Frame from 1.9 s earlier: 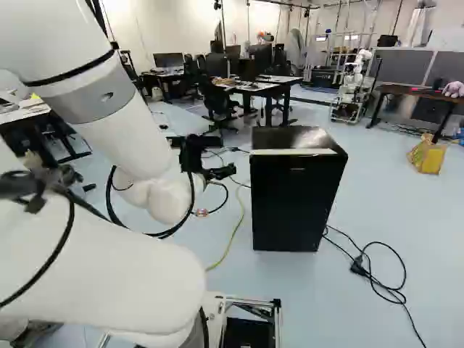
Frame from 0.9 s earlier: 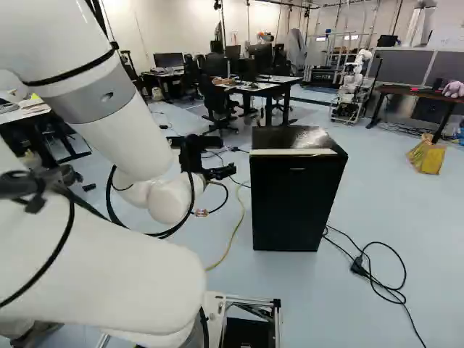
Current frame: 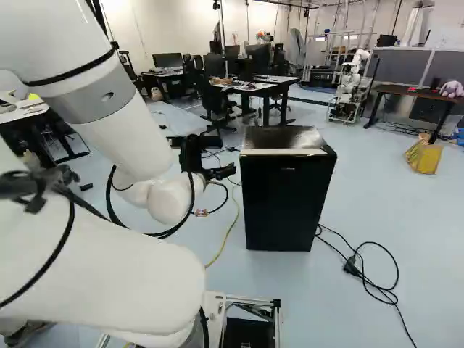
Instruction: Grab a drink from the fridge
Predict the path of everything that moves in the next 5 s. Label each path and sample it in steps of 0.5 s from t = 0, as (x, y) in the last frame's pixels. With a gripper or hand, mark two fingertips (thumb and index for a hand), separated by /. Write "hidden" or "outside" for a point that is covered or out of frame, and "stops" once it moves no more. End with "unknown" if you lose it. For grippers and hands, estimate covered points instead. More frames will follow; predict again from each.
black gripper with orange fingertips: (233, 165)/(201, 156) (233, 165)/(201, 156) (230, 162)/(198, 153) (229, 158)/(196, 150) (230, 157)/(197, 149) (233, 161)/(202, 152) (236, 165)/(208, 154) (238, 169)/(213, 157) (237, 173)/(215, 160) (237, 175)/(218, 163) (240, 175)/(222, 163)
human hand on the left: outside outside outside outside outside outside outside outside (4, 268)/(14, 274) (9, 265)/(22, 268) (14, 262)/(28, 263)
human hand on the right: outside outside outside outside outside outside outside outside (1, 286)/(12, 293) (7, 280)/(22, 286) (12, 274)/(30, 281)

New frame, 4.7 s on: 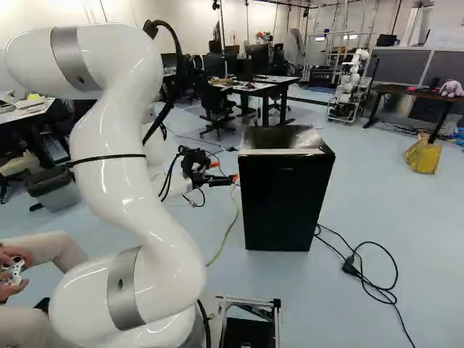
black gripper with orange fingertips: (238, 175)/(219, 164) (241, 174)/(224, 162) (245, 174)/(228, 160) (249, 173)/(233, 159) (251, 173)/(236, 158) (254, 173)/(239, 157) (255, 176)/(239, 160) (256, 179)/(239, 164) (257, 182)/(241, 166) (258, 185)/(242, 169) (260, 188)/(243, 173)
human hand on the right: (11, 276)/(28, 281) (13, 274)/(31, 280) (15, 272)/(34, 279) stops

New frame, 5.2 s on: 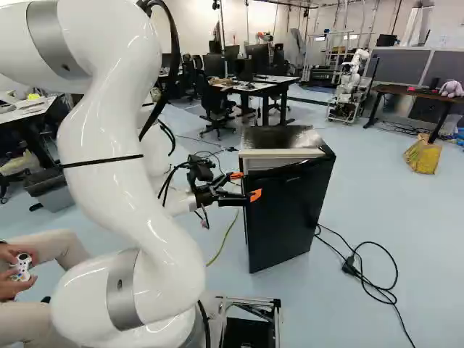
black mini fridge door: (285, 212) (286, 213) (287, 215) (290, 218) (295, 222) (300, 226) (308, 230) (317, 233) (331, 236) (342, 238) (349, 239)
black gripper with orange fingertips: (261, 191)/(244, 175) (264, 194)/(248, 177) (266, 202)/(252, 181) (271, 213)/(258, 187) (279, 224)/(271, 194) (290, 233)/(289, 199) (303, 236)/(307, 201) (316, 236)/(326, 201) (329, 236)/(342, 201) (339, 236)/(353, 201) (346, 234)/(355, 198)

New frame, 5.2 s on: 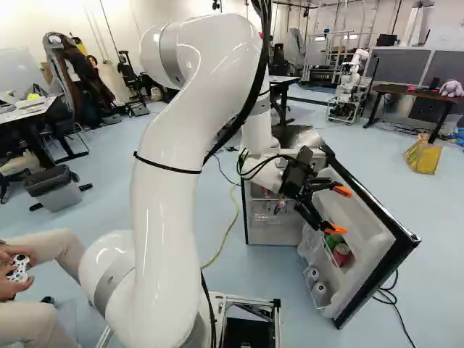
black gripper with orange fingertips: (347, 231)/(352, 194) (345, 220)/(335, 186) (333, 209)/(315, 180) (320, 202)/(297, 178) (306, 196)/(279, 178) (294, 195)/(264, 180) (286, 196)/(255, 182) (285, 195)/(253, 183) (288, 192)/(257, 182) (291, 190)/(260, 181) (291, 189)/(260, 181)
human hand on the left: (12, 261)/(32, 262) (11, 262)/(32, 262) (12, 262)/(32, 262) (12, 263)/(32, 262) (13, 264)/(32, 262) (14, 264)/(32, 262) (14, 264)/(32, 262) (13, 266)/(32, 263) (12, 268)/(31, 266) (10, 270)/(30, 268) (10, 266)/(30, 268)

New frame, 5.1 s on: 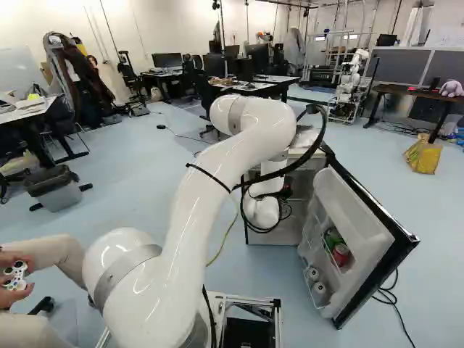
black gripper with orange fingertips: (291, 189)/(260, 181) (288, 189)/(258, 181) (286, 190)/(257, 183) (285, 192)/(257, 185) (286, 194)/(257, 189) stops

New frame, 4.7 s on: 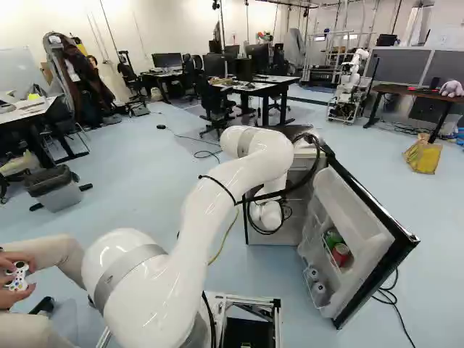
black gripper with orange fingertips: (289, 192)/(260, 189) (289, 192)/(261, 189) (289, 192)/(261, 189) (289, 191)/(261, 189) (288, 190)/(261, 189) (286, 189)/(264, 189) (284, 189)/(266, 188) stops

